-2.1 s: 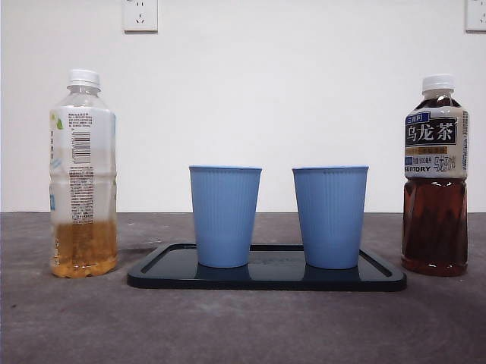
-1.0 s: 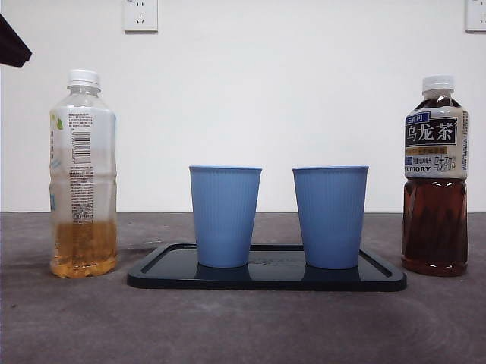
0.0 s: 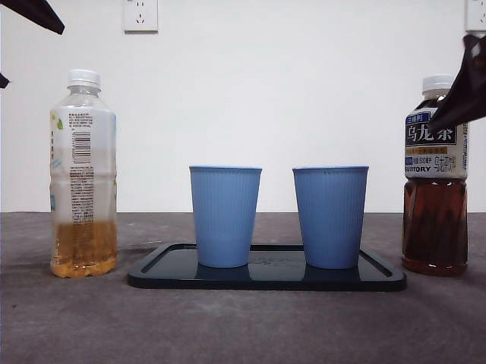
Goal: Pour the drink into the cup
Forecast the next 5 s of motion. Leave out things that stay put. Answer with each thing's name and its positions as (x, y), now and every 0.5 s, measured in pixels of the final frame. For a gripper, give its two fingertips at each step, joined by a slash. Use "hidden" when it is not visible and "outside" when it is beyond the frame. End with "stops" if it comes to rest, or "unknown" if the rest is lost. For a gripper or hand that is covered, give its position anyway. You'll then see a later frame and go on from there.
dark oolong tea bottle: (435, 180) (435, 180) (435, 180) (442, 176) (453, 158) (444, 118) (434, 124) (434, 117) (456, 112) (445, 122) (433, 154)
left gripper: (63, 31)/(8, 83) (70, 22)/(17, 77) (70, 22)/(17, 77) (70, 22)/(17, 77) (70, 22)/(17, 77) (69, 21)/(16, 74) (65, 7)/(13, 61) (63, 2)/(12, 56) (62, 1)/(12, 55) (69, 22)/(17, 75) (75, 41)/(21, 91)
right gripper: (429, 127)/(484, 144) (402, 145)/(465, 161) (399, 161)/(453, 174) (412, 167)/(452, 175) (429, 163)/(459, 168) (440, 143)/(457, 143) (443, 152)/(447, 143) (440, 145)/(447, 137) (437, 116)/(466, 126) (413, 115)/(455, 126) (402, 144)/(445, 148)

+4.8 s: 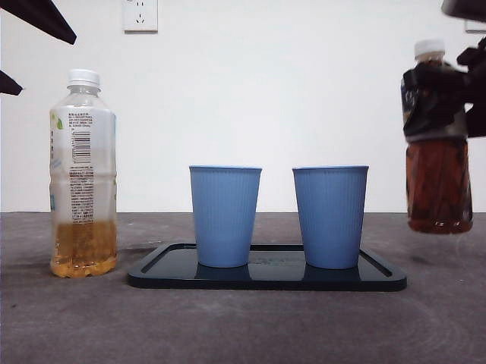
dark oolong tea bottle: (436, 141) (431, 170) (431, 175) (431, 180) stops
clear bottle of amber drink: (84, 178) (84, 178) (84, 178) (84, 178) (84, 178) (83, 178) (79, 178) (70, 162) (69, 141) (84, 143) (96, 133)
left gripper: (74, 40)/(21, 91) (75, 42)/(22, 91) (73, 47)/(19, 92) (66, 57)/(10, 94) (72, 125)/(10, 146) (113, 155)/(58, 169) (113, 160)/(60, 168) (108, 150)/(57, 148) (109, 140)/(70, 121) (116, 159)/(103, 132) (115, 162)/(120, 141)
right gripper: (405, 132)/(448, 135) (399, 159)/(442, 162) (403, 142)/(458, 151) (414, 121)/(480, 136) (459, 0)/(484, 34) outside outside outside outside outside outside

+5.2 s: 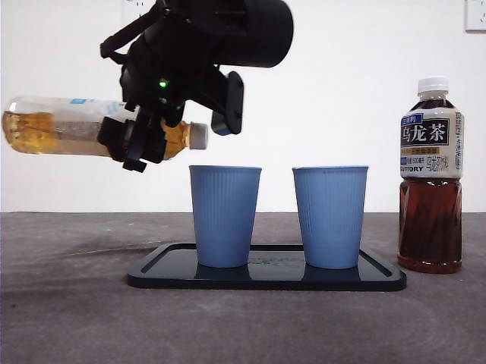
clear bottle of amber drink: (102, 128) (108, 122) (101, 135) (96, 95) (82, 140) (93, 168) (84, 178) stops
left gripper: (118, 159)/(125, 141) (119, 152)/(131, 134) (127, 161)/(126, 138) (137, 94)/(94, 76) (117, 133)/(67, 129) (129, 156)/(75, 154) (128, 141)/(56, 140) (91, 79)/(17, 90) outside outside outside
right gripper: outside outside outside (466, 0)/(484, 36) (467, 0)/(484, 38) (468, 4)/(484, 42) (470, 8)/(484, 46) (465, 1)/(484, 40) (480, 21)/(484, 58) outside outside

